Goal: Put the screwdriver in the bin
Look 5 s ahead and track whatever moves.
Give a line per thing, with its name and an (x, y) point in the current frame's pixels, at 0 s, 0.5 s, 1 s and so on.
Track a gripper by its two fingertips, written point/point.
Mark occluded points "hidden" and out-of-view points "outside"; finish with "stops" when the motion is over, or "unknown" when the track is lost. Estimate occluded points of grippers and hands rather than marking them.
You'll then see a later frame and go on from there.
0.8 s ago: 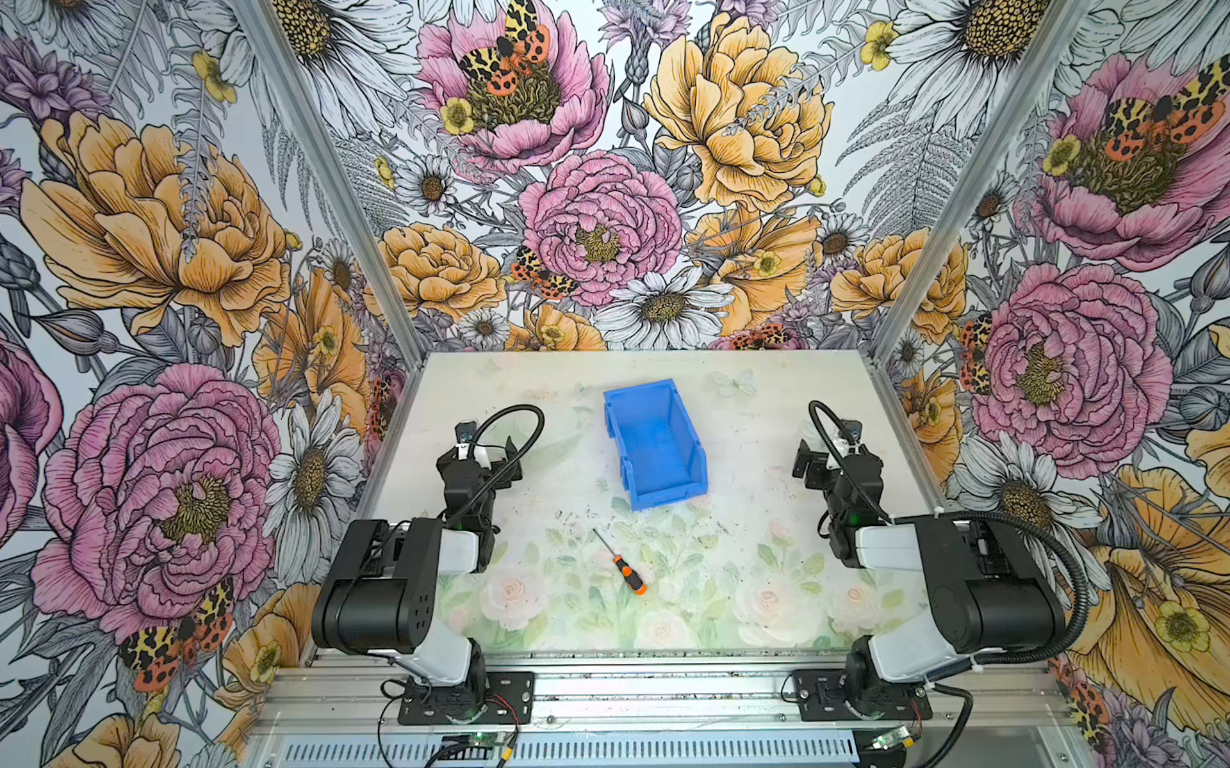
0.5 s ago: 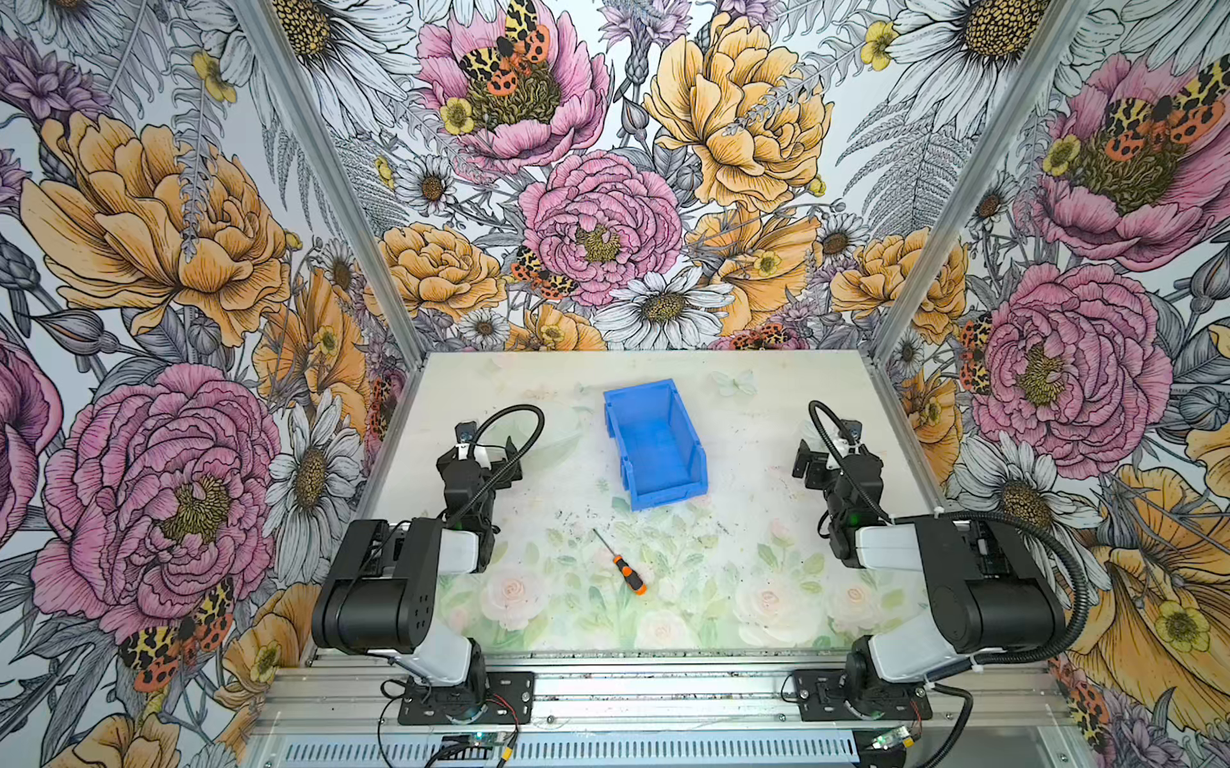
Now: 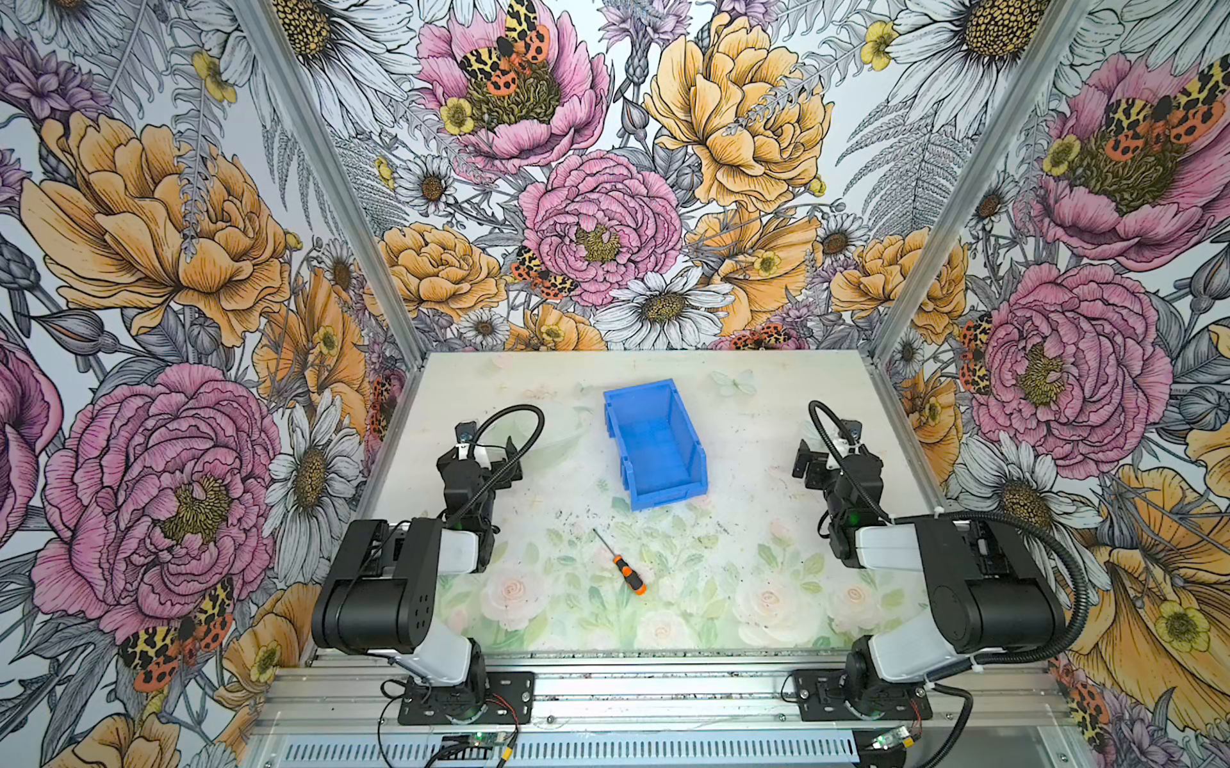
orange and black screwdriver: (621, 563) (621, 563) (621, 563) (621, 563) (621, 563) (621, 563) (621, 563) (621, 563) (621, 563) (621, 563) (637, 515)
left gripper: (482, 449)/(511, 445) (481, 449)/(510, 445) (475, 448)/(504, 443) (488, 451)/(513, 447) (513, 459)/(532, 458) (519, 465)/(538, 467) stops
right gripper: (799, 445)/(824, 453) (799, 445)/(824, 453) (798, 431)/(826, 439) (793, 442)/(817, 442) (736, 487)/(753, 477) (671, 535)/(688, 521) (623, 580)/(642, 564) (621, 582)/(642, 568) (621, 580)/(640, 568) (625, 576)/(636, 568) (638, 529)/(651, 524)

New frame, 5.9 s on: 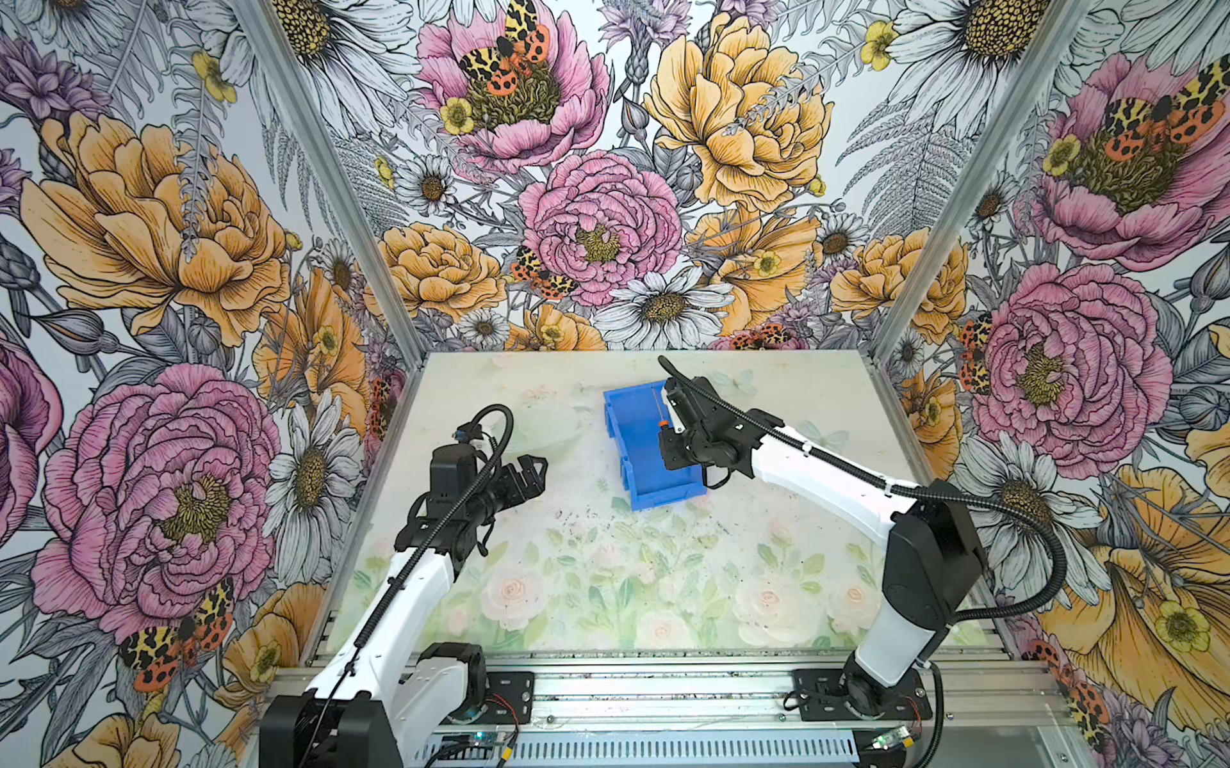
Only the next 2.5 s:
orange and black screwdriver: (667, 428) (663, 432) (660, 443) stops
left gripper: (525, 459)/(546, 463) (559, 463)/(588, 463) (556, 461)/(586, 460) (550, 459)/(578, 459) (522, 456)/(550, 454) (494, 452)/(522, 449)
right gripper: (663, 445)/(676, 444) (655, 449)/(669, 449) (649, 450)/(668, 450) (646, 444)/(673, 444) (709, 448)/(736, 448) (772, 452)/(799, 453)

